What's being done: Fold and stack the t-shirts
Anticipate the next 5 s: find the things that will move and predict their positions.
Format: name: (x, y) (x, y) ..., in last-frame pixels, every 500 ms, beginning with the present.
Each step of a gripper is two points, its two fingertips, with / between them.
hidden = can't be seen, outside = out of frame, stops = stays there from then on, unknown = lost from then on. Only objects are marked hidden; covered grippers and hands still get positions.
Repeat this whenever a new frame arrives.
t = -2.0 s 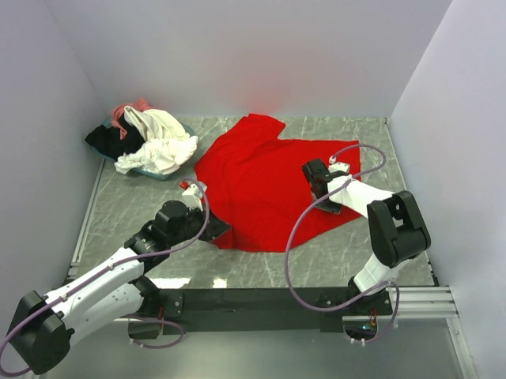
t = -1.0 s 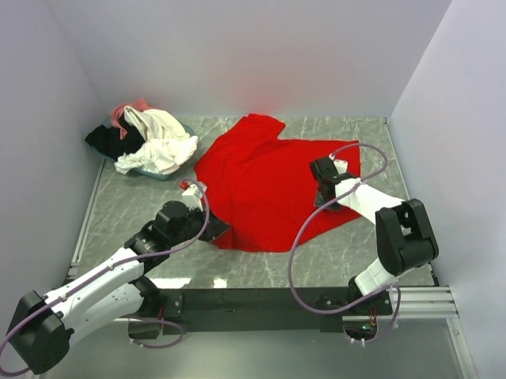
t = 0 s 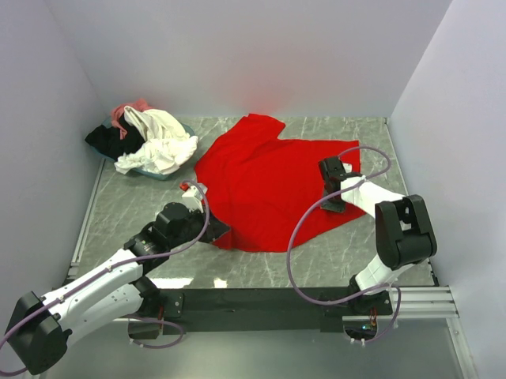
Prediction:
red t-shirt: (273, 186) (273, 186) (271, 186) (270, 187) (268, 188) (269, 187) (270, 183) (270, 179) (271, 177) (272, 174) (273, 173)
robot's left gripper: (229, 228)/(229, 228) (229, 228)/(229, 228) (226, 230)/(226, 230) (218, 239)/(218, 239) (211, 239)/(211, 239) (219, 226)/(219, 226) (216, 200)/(216, 200) (217, 180)/(217, 180) (221, 172)/(221, 172) (224, 163)/(224, 163) (222, 159)/(222, 159)
robot's right gripper: (329, 210)/(334, 211) (336, 210)/(336, 210) (340, 213)/(340, 213) (344, 217)/(344, 217) (343, 219)/(343, 219) (331, 207)/(331, 207) (333, 201)/(333, 201) (339, 192)/(339, 192) (344, 188)/(344, 188) (354, 188)/(354, 188) (360, 186)/(360, 186)

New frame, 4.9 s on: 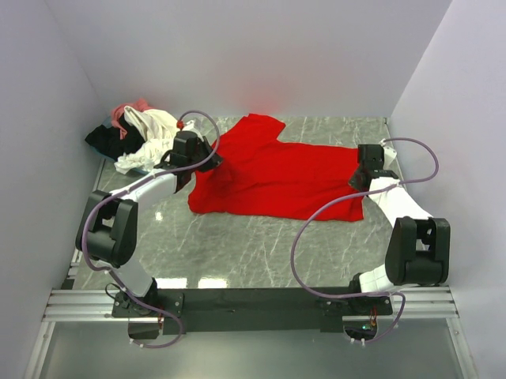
red t-shirt: (273, 173) (273, 172) (273, 172) (273, 172) (273, 172) (273, 172) (272, 173) (271, 174) (272, 181) stops
robot's left gripper: (222, 159)/(222, 159) (218, 156)/(223, 154) (199, 170)/(215, 164) (191, 196)/(205, 190) (200, 203)/(202, 202) (198, 199)/(198, 199) (190, 197)/(190, 197) (185, 201)/(185, 201) (173, 209)/(183, 202) (186, 209)/(199, 203) (210, 190)/(220, 186)
robot's right gripper: (360, 185)/(360, 185) (357, 180)/(362, 183) (350, 181)/(366, 190) (346, 196)/(361, 206) (346, 201)/(361, 212) (351, 208)/(363, 219) (357, 217)/(357, 217) (365, 212)/(365, 212) (365, 209)/(373, 219) (329, 193)/(342, 200) (294, 206)/(307, 209)

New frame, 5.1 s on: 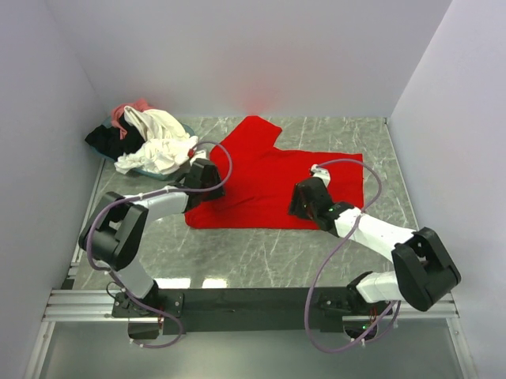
robot's left gripper: (214, 193)/(224, 190) (214, 194)/(221, 192) (221, 183)/(221, 183) (224, 175)/(237, 171) (219, 174)/(234, 167) (198, 197)/(214, 190) (189, 216)/(205, 208) (189, 215)/(204, 207) (188, 215)/(204, 207) (188, 212)/(204, 204) (210, 206)/(226, 201)
robot's right gripper: (290, 207)/(303, 210) (283, 210)/(296, 212) (269, 210)/(282, 211) (263, 214)/(277, 214) (253, 205)/(266, 204) (219, 194)/(231, 191) (215, 193)/(226, 189) (221, 192)/(221, 192) (243, 183)/(243, 183) (254, 178)/(254, 178) (251, 165)/(251, 165)

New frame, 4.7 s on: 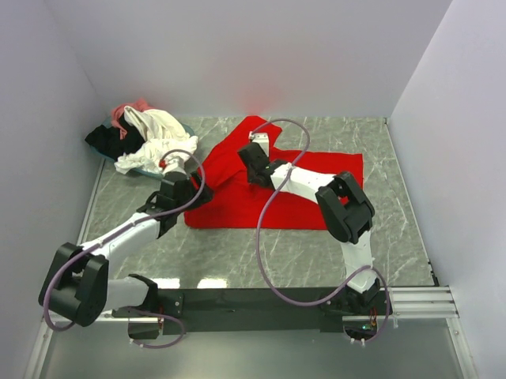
robot's left gripper: (197, 198)/(213, 192) (213, 208)/(228, 201) (212, 210)/(227, 204) (205, 216)/(220, 210) (207, 214)/(224, 209) (219, 218)/(236, 215) (220, 219)/(237, 216) (218, 220)/(235, 217) stops
robot's right gripper: (256, 175)/(256, 175) (251, 163)/(251, 163) (261, 160)/(271, 159) (236, 143)/(248, 142) (227, 158)/(239, 156) (233, 171)/(245, 170) (234, 170)/(245, 170) (242, 173)/(242, 173) (233, 158)/(233, 158) (224, 162)/(231, 161) (250, 172)/(259, 172)

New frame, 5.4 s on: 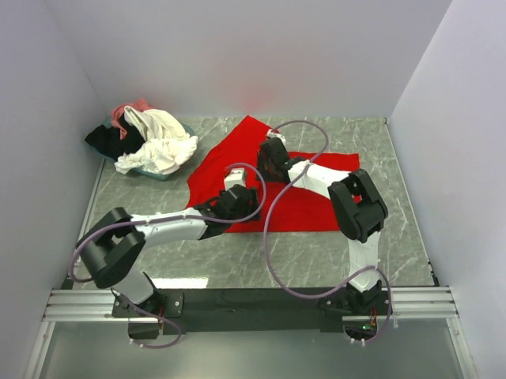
red t-shirt: (271, 184) (271, 184) (271, 184) (271, 184) (271, 184) (271, 184) (271, 184) (271, 184) (269, 185) (261, 190) (252, 199)
robot's left gripper: (242, 210)/(260, 209) (244, 219)/(262, 218) (242, 220)/(260, 220) (237, 223)/(255, 223) (233, 226)/(251, 225) (232, 227)/(251, 226) (222, 212)/(243, 209) (211, 208)/(232, 204) (210, 212)/(230, 208) (202, 223)/(221, 217) (195, 234)/(212, 225)
robot's right gripper: (258, 176)/(267, 176) (259, 174)/(266, 175) (259, 177)/(264, 178) (260, 175)/(260, 175) (263, 168)/(263, 168) (259, 155)/(269, 156) (273, 172)/(284, 173) (282, 204)/(293, 205) (270, 209)/(281, 210) (258, 215)/(269, 215) (245, 226)/(257, 225)

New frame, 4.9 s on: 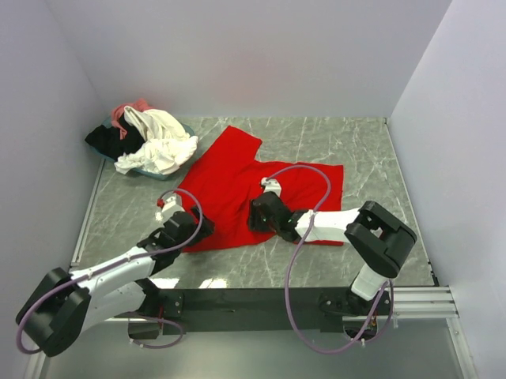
red t-shirt: (253, 198) (250, 202) (251, 204) (250, 204) (248, 206) (249, 216) (249, 226) (249, 227) (249, 226) stops
robot's left gripper: (196, 233)/(213, 224) (195, 233)/(213, 224) (214, 209)/(234, 203) (217, 212)/(236, 208) (210, 217)/(228, 211) (215, 224)/(233, 220) (211, 237)/(230, 233) (203, 235)/(225, 230) (205, 230)/(227, 225) stops
robot's right gripper: (248, 224)/(259, 223) (248, 233)/(260, 232) (264, 219)/(279, 218) (272, 218)/(286, 219) (270, 220)/(282, 222) (271, 237)/(283, 240) (276, 244)/(289, 247) (280, 215)/(296, 219) (284, 218)/(299, 223) (285, 211)/(298, 218) (294, 213)/(307, 222)

